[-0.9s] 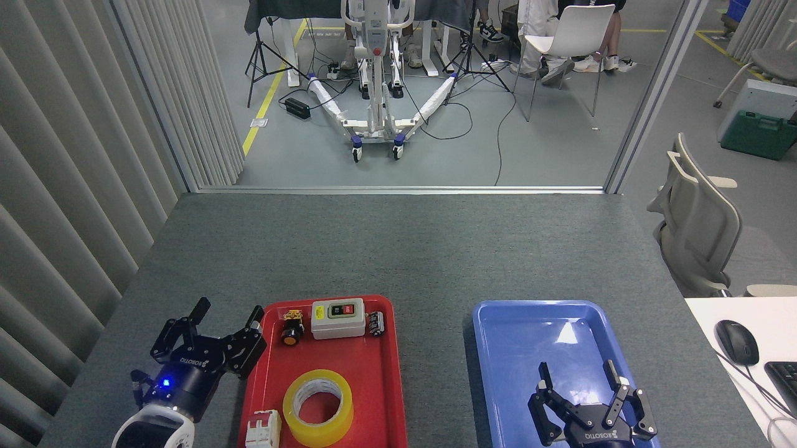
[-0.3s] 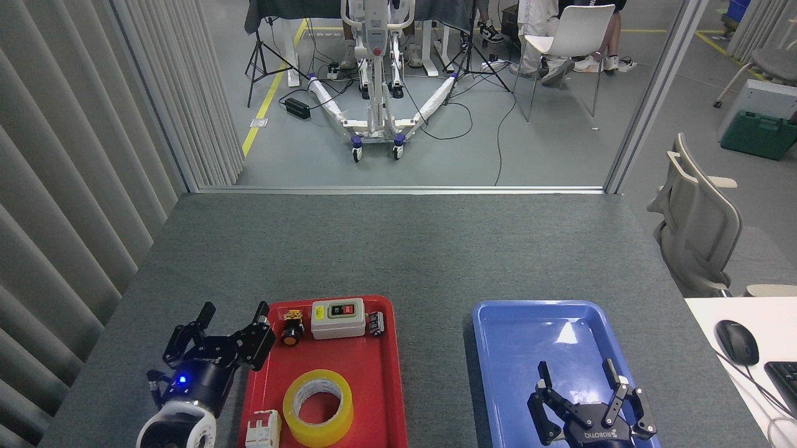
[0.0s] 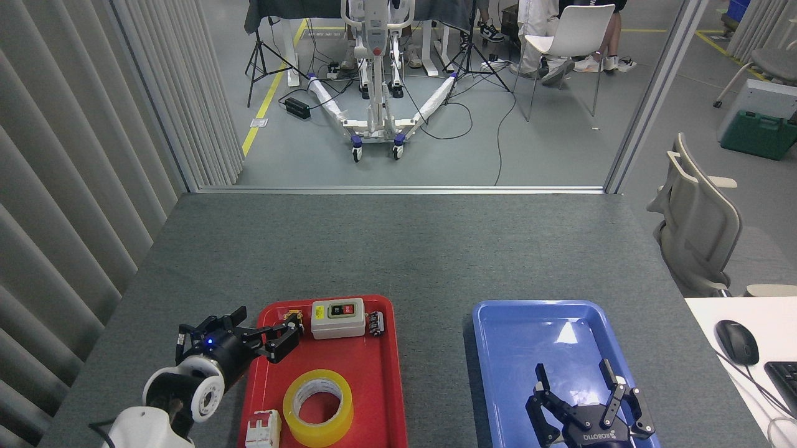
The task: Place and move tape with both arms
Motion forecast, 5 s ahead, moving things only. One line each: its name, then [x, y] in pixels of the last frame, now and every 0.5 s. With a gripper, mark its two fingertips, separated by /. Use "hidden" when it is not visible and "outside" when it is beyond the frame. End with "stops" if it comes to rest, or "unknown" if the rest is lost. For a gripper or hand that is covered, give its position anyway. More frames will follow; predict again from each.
yellow tape roll: [318, 408] [318, 408] [318, 408] [318, 408] [315, 415] [398, 360] [436, 360] [449, 372] [473, 409] [489, 423] [520, 403]
robot's left gripper: [246, 310]/[293, 317] [245, 332]/[282, 359] [286, 347]/[321, 373] [292, 366]/[320, 387] [304, 401]/[304, 401] [392, 343]/[392, 343] [433, 350]/[433, 350] [447, 361]/[447, 361] [469, 396]/[473, 400] [450, 392]/[465, 410] [331, 358]/[358, 338]
robot's right gripper: [600, 360]/[541, 365] [600, 368]/[540, 374] [602, 369]/[543, 375] [601, 367]/[541, 373] [603, 370]/[543, 376] [604, 372]/[544, 377] [552, 385]/[507, 431] [491, 399]/outside [467, 409]/[442, 445] [446, 434]/[446, 434] [472, 401]/[472, 401]

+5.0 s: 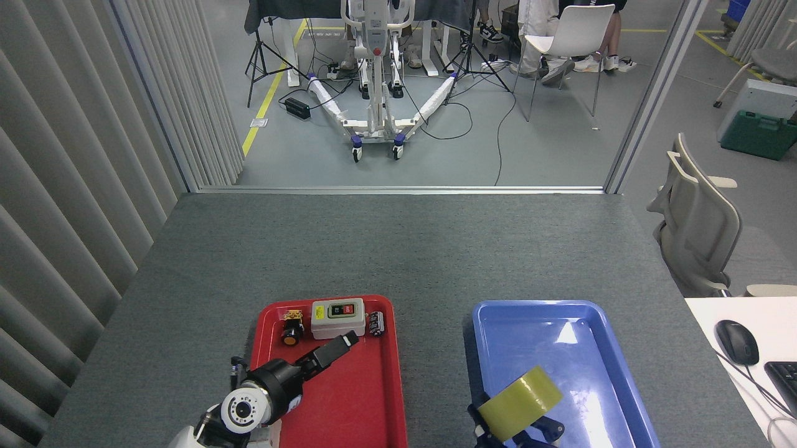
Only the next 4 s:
yellow tape roll: [521, 403] [571, 384] [587, 405] [593, 407] [584, 400] [579, 395] stops
robot's left gripper: [329, 357]/[356, 338] [227, 318]/[271, 317] [212, 316]/[263, 314] [232, 331]/[283, 333] [266, 315]/[315, 326] [235, 302]/[287, 308] [215, 318]/[268, 324] [188, 331]/[242, 332] [188, 328]/[240, 327]
robot's right gripper: [473, 400]/[473, 400] [532, 371]/[532, 371] [547, 397]/[547, 397] [594, 403]/[541, 390] [594, 384]/[542, 372] [615, 341]/[555, 332] [608, 357]/[549, 350] [611, 353]/[552, 349] [602, 359]/[543, 356]

